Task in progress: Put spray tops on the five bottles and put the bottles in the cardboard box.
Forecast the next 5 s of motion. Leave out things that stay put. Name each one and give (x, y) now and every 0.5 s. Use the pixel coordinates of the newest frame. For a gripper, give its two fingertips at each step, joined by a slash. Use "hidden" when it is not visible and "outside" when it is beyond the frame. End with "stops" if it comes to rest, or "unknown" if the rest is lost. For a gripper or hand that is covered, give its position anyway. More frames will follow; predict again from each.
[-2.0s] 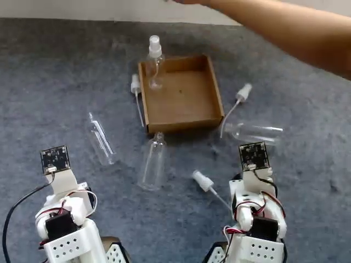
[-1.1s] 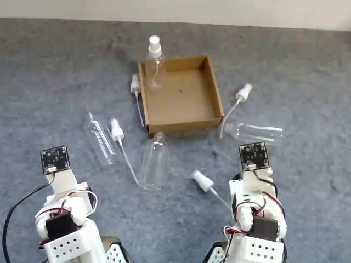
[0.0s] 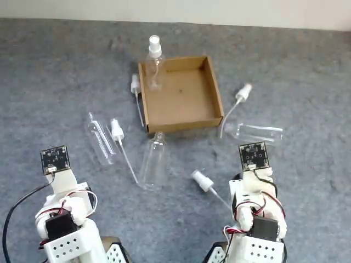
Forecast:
clear plastic bottle: (255, 133) (255, 133) (255, 133) (255, 133) (255, 133) (255, 133) (255, 133) (255, 133) (261, 132) (269, 131) hidden
left gripper: (70, 179)/(77, 178) (70, 179)/(77, 178) (70, 179)/(77, 178) (70, 178)/(77, 177) (70, 176)/(76, 175) (60, 170)/(67, 170) (69, 169)/(78, 170) (65, 166)/(85, 169) (70, 169)/(90, 174) (75, 171)/(93, 177) (75, 171)/(93, 177)
right gripper: (243, 173)/(251, 172) (243, 173)/(251, 172) (243, 173)/(251, 172) (243, 173)/(251, 172) (243, 173)/(251, 172) (250, 163)/(257, 162) (258, 151)/(268, 150) (255, 140)/(271, 128) (254, 144)/(271, 124) (261, 145)/(281, 126) (264, 147)/(285, 132)

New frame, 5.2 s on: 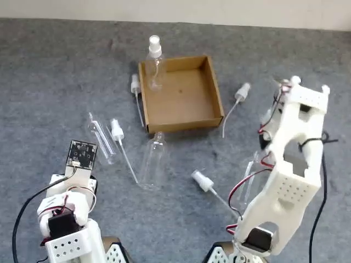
white spray top: (235, 106) (235, 106) (235, 106) (234, 101) (232, 96) (231, 93) hidden (130, 152) stops
left gripper: (75, 171)/(93, 177) (75, 171)/(93, 177) (75, 171)/(93, 177) (75, 171)/(93, 177) (75, 171)/(93, 177) (75, 171)/(93, 177) (75, 171)/(93, 177) (75, 171)/(93, 177) (71, 169)/(91, 175) (70, 157)/(94, 164) (93, 135)/(116, 143)
right gripper: (265, 148)/(286, 134) (252, 118)/(272, 113) (238, 90)/(256, 93) (236, 85)/(251, 87) (234, 80)/(247, 81) (198, 96)/(209, 94) (137, 129)/(147, 124) (123, 135)/(136, 130) (144, 128)/(162, 120) (203, 132)/(224, 123) (250, 156)/(272, 145)

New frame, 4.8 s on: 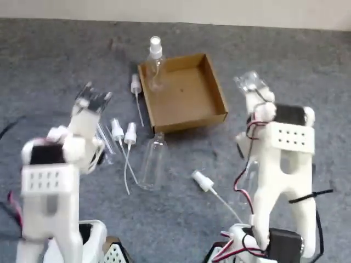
white spray top: (129, 154) (129, 154) (129, 154) (124, 152) (119, 158) (113, 164) (108, 170) (108, 170) (102, 163) (93, 136) (85, 114)
clear plastic bottle: (269, 152) (269, 152) (269, 152) (268, 148) hidden hidden hidden hidden hidden (211, 123) (166, 158)
left gripper: (77, 144)/(101, 152) (116, 122)/(138, 129) (121, 130)/(139, 135) (126, 134)/(135, 137) (121, 138)/(130, 141) (116, 142)/(125, 145) (111, 146)/(121, 149) (111, 146)/(121, 149) (101, 138)/(111, 140) (87, 111)/(99, 112) (72, 100)/(89, 95)
right gripper: (243, 155)/(264, 144) (262, 158)/(284, 148) (260, 159)/(282, 150) (259, 156)/(279, 148) (261, 145)/(281, 138) (263, 134)/(283, 129) (265, 124)/(285, 119) (253, 119)/(274, 116) (252, 113)/(273, 110) (194, 110)/(216, 104) (149, 156)/(171, 141)

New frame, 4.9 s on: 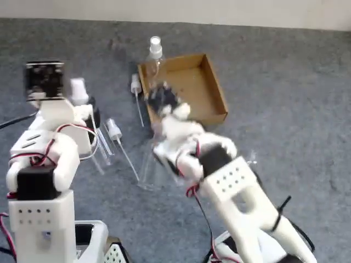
white spray top: (87, 118) (80, 98) (87, 114) (107, 122) (126, 130) (142, 136) (147, 139) (146, 133) stops
clear plastic bottle: (171, 155) (149, 171) (148, 169) (153, 166) (157, 163) (161, 159) (156, 155) (154, 150) stops
left gripper: (75, 103)/(91, 99) (59, 89)/(81, 76) (66, 102)/(88, 90) (87, 110)/(109, 101) (108, 117)/(130, 112) (125, 122)/(148, 119) (132, 126)/(157, 129) (110, 117)/(144, 123) (107, 106)/(135, 111) (104, 96)/(125, 98) (113, 87)/(129, 89)
right gripper: (153, 152)/(175, 138) (132, 175)/(152, 155) (131, 174)/(152, 154) (133, 169)/(152, 147) (135, 164)/(153, 139) (137, 159)/(154, 133) (140, 153)/(159, 129) (137, 150)/(157, 125) (136, 147)/(157, 125) stops

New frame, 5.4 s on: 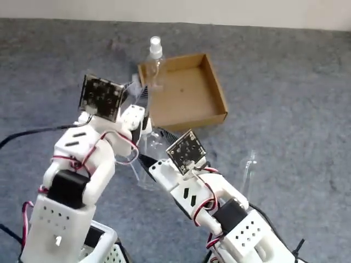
white spray top: (146, 137) (151, 130) (169, 94) (145, 85) (168, 78) (195, 42) (195, 46) (195, 47) hidden hidden hidden
clear plastic bottle: (154, 152) (157, 146) (174, 111) (151, 102) (171, 93) (194, 56) (193, 60) (193, 61) hidden hidden hidden
left gripper: (133, 82)/(148, 85) (122, 98)/(140, 100) (99, 118)/(123, 118) (130, 130)/(156, 136) (122, 123)/(149, 128) (99, 118)/(122, 121) (97, 116)/(119, 118) (97, 116)/(119, 118) (97, 116)/(118, 118) (95, 116)/(117, 118) (93, 116)/(115, 117)
right gripper: (136, 153)/(157, 128) (139, 145)/(159, 122) (153, 104)/(180, 93) (130, 99)/(157, 86) (155, 91)/(180, 80) (180, 51)/(204, 46) (180, 57)/(204, 53) (179, 59)/(205, 54) (178, 64)/(207, 58) (179, 60)/(209, 53) (180, 55)/(212, 48)

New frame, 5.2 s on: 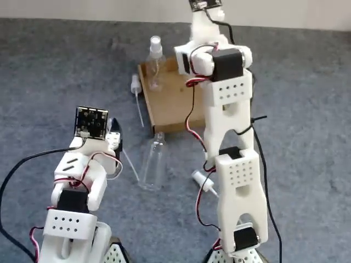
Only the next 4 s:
clear plastic bottle: (154, 162) (154, 162) (154, 163) (173, 160) (217, 153) (253, 159) (273, 170) stops
clear plastic bottle: hidden (248, 179) (248, 179) (248, 179) (248, 179) (243, 186) (234, 191) stops
left gripper: (93, 116)/(115, 117) (93, 116)/(115, 117) (93, 116)/(115, 117) (91, 116)/(113, 117) (85, 117)/(107, 118) (118, 123)/(138, 127) (181, 147)/(199, 155) (193, 169)/(212, 173) (195, 175)/(211, 180)
right gripper: (180, 53)/(213, 46) (155, 104)/(185, 93) (137, 157)/(165, 145) (159, 161)/(185, 152) (207, 158)/(228, 146) (245, 166)/(264, 155) (261, 178)/(281, 165) stops

